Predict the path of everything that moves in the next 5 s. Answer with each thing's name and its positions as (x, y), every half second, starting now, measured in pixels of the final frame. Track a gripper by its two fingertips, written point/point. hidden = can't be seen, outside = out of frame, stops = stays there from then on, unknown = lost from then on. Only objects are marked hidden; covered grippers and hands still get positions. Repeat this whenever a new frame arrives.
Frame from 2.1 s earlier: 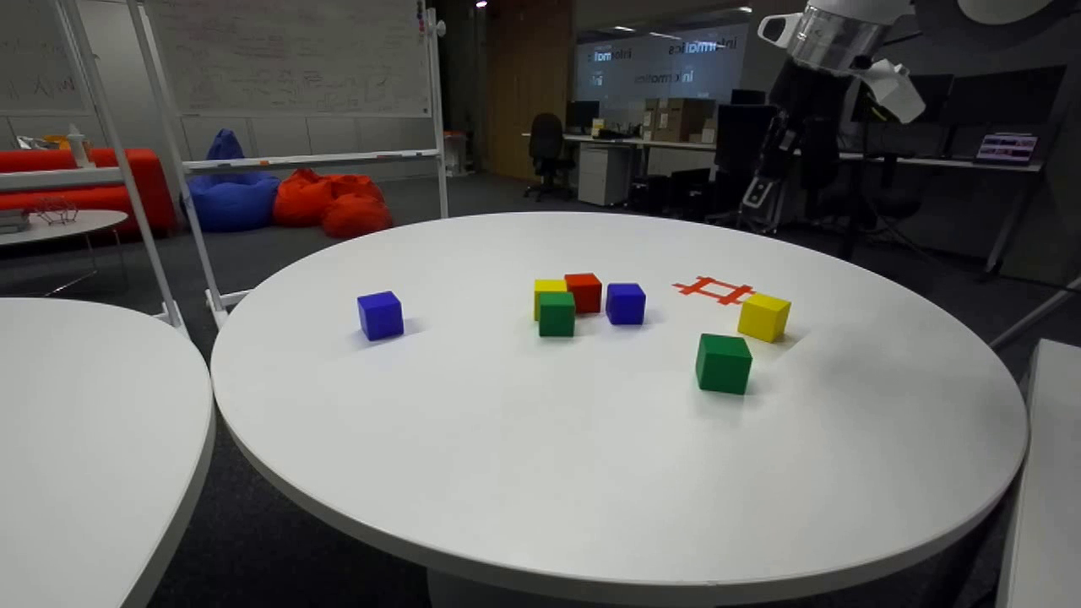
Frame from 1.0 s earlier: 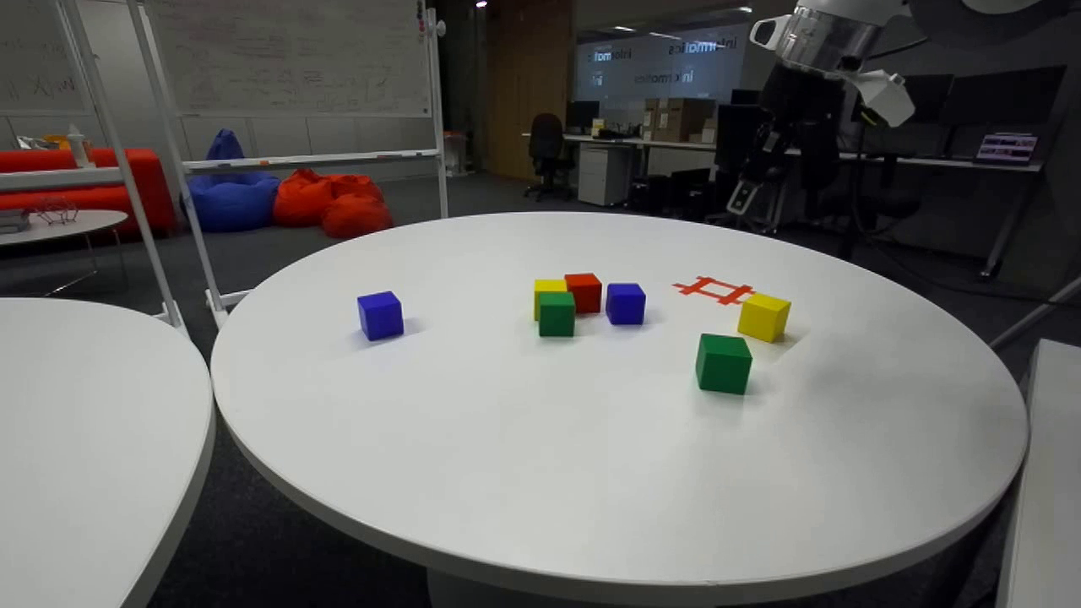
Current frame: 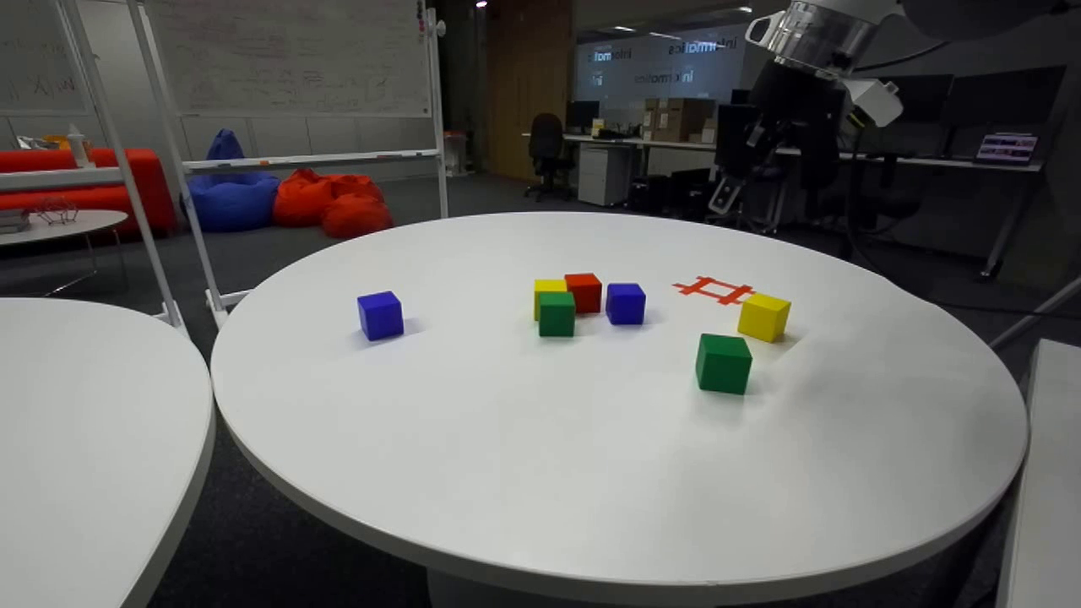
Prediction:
gripper: (732, 194)/(716, 209) (748, 203)/(721, 218) (730, 217)/(694, 235) (705, 226)/(666, 244) (705, 227)/(666, 245) (690, 241)/(649, 262) (681, 253)/(640, 278) (680, 255)/(640, 281) (673, 259)/(639, 289) (673, 259)/(638, 289) (654, 262)/(619, 291)

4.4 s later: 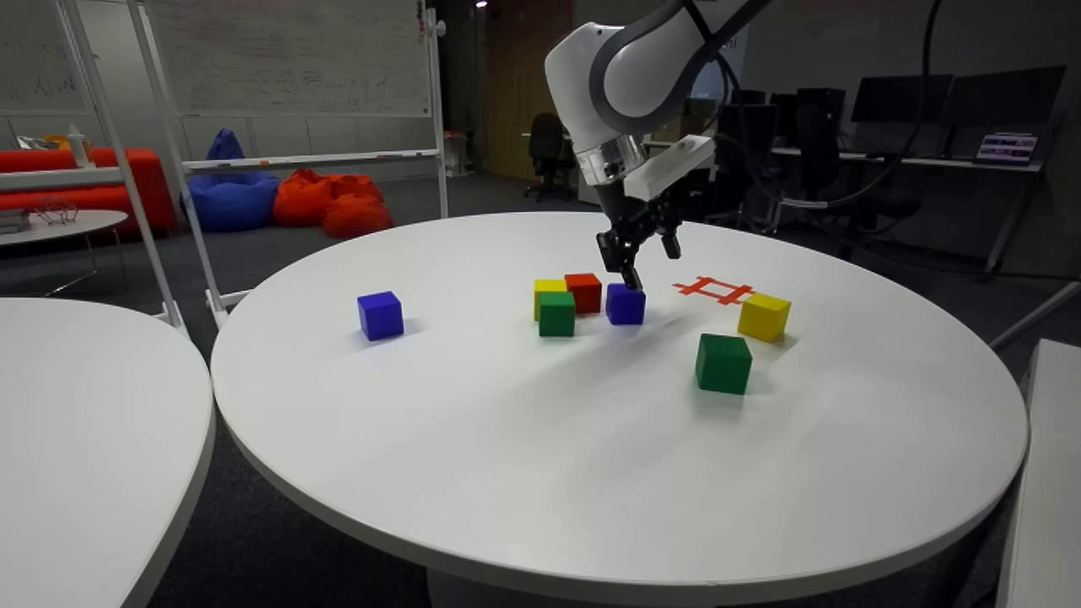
gripper: (673, 259)/(639, 289) (657, 261)/(622, 290) (650, 260)/(615, 289) (653, 259)/(618, 288) (650, 269)/(613, 298) (648, 268)/(609, 295) (653, 264)/(612, 290) (654, 263)/(611, 289) (653, 264)/(611, 291) (650, 276)/(610, 306) (651, 276)/(611, 306)

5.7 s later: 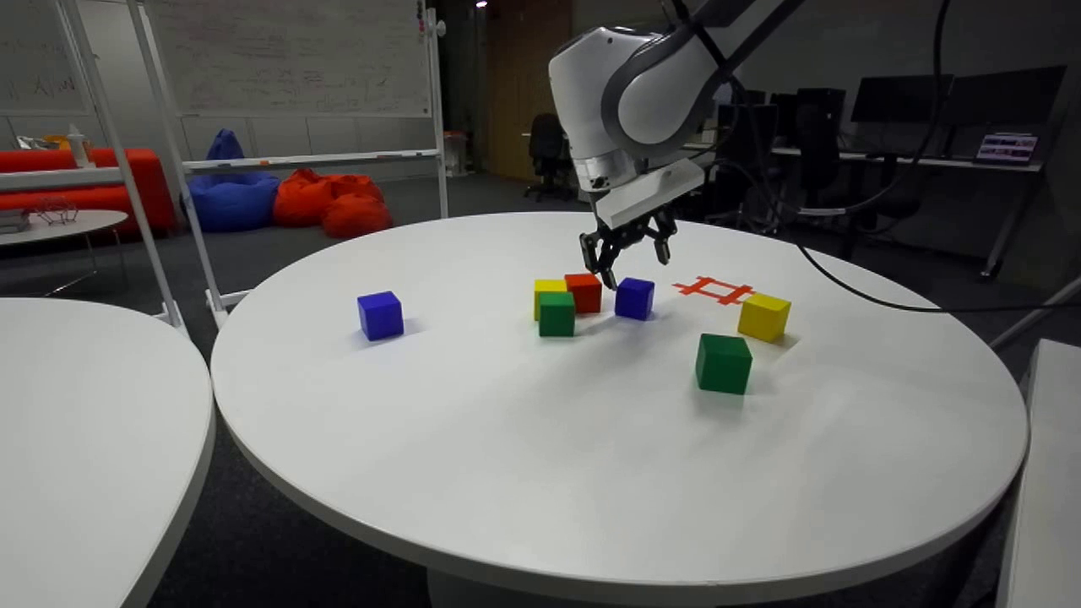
blue cube: (633, 299) (637, 297) (637, 297) (639, 299) (641, 299) (644, 299) (647, 299) (650, 298) stops
gripper: (661, 263)/(615, 287) (678, 243)/(629, 260) (677, 245)/(628, 262) (675, 254)/(629, 280) (671, 251)/(628, 280) (650, 253)/(616, 287) (636, 265)/(613, 305) (638, 265)/(615, 305) (656, 257)/(629, 293) (686, 241)/(653, 271) (690, 240)/(656, 269)

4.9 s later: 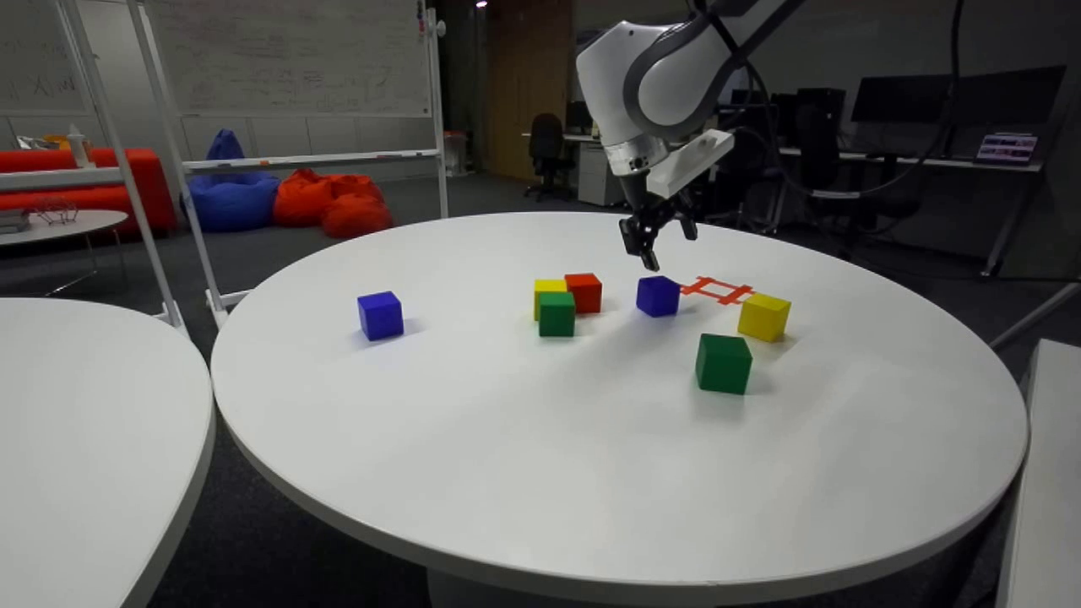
blue cube: (657, 296) (657, 296) (651, 296) (644, 297) (639, 300) (635, 302) (632, 305) (629, 307) (627, 310) (618, 312) (603, 314)
gripper: (690, 240)/(656, 269) (690, 240)/(656, 270) (683, 251)/(651, 283) (678, 253)/(648, 287) (662, 258)/(633, 293) (649, 261)/(622, 297) (650, 260)/(623, 296) (647, 261)/(628, 300) (641, 261)/(627, 301) (627, 263)/(613, 303) (584, 265)/(575, 305)

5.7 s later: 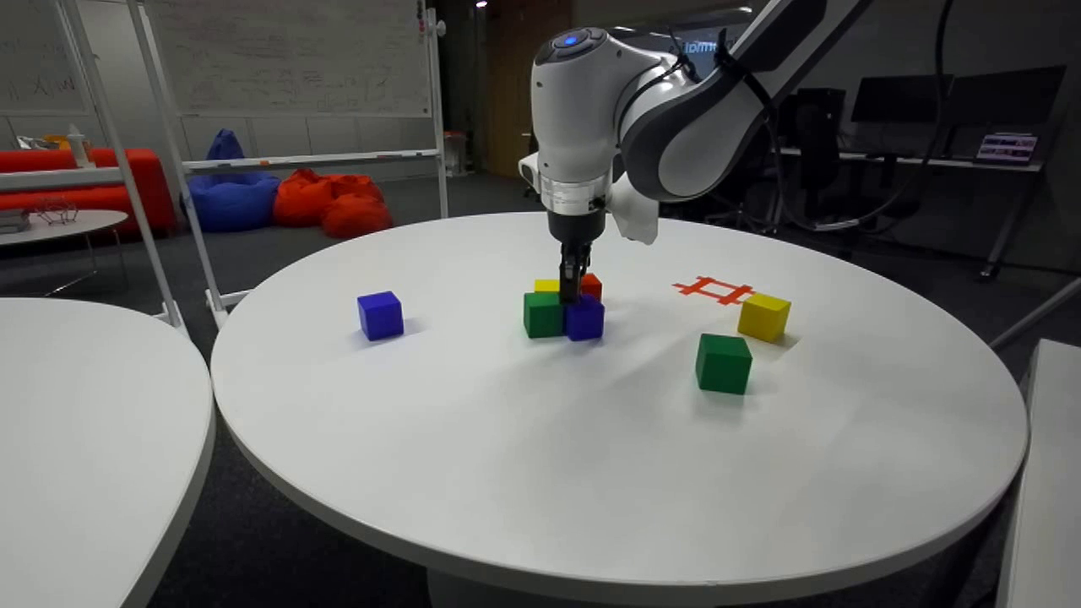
gripper: (582, 266)/(574, 307) (582, 266)/(574, 307) (570, 263)/(560, 304) (565, 241)/(554, 286) (569, 238)/(559, 285) (569, 238)/(559, 285) (569, 242)/(559, 289) (556, 242)/(532, 283) (534, 241)/(491, 266) (536, 248)/(490, 270) (558, 290)/(502, 310)

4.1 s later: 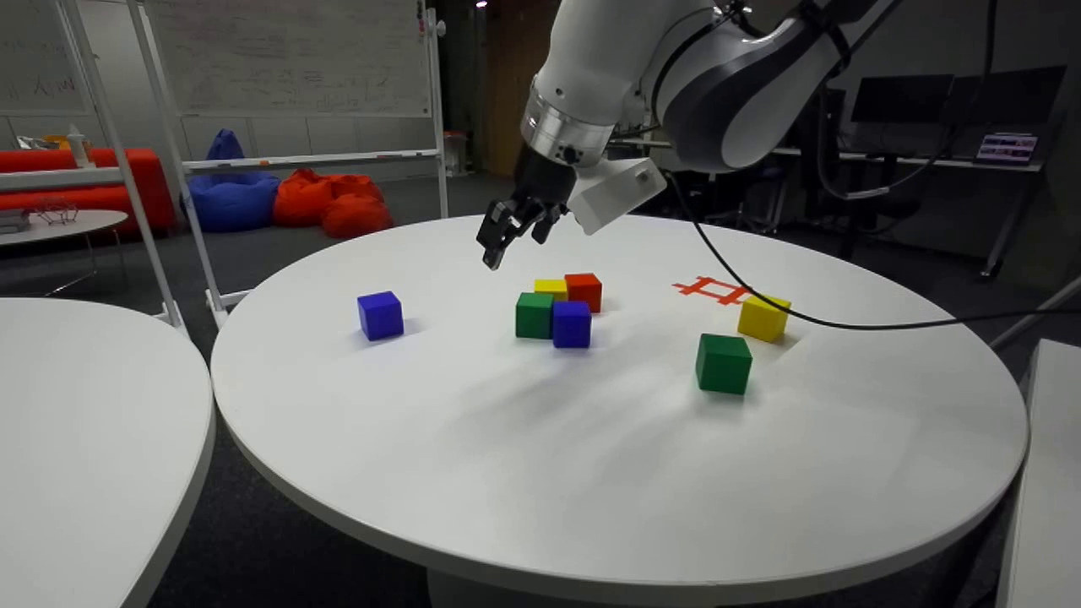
gripper: (534, 241)/(491, 265) (538, 252)/(490, 274) (560, 294)/(504, 314) (562, 297)/(506, 315) (579, 307)/(520, 325) (589, 314)/(528, 332) (590, 312)/(529, 330) (596, 292)/(536, 303) (617, 259)/(556, 255) (635, 262)/(575, 254) (635, 262)/(575, 255)

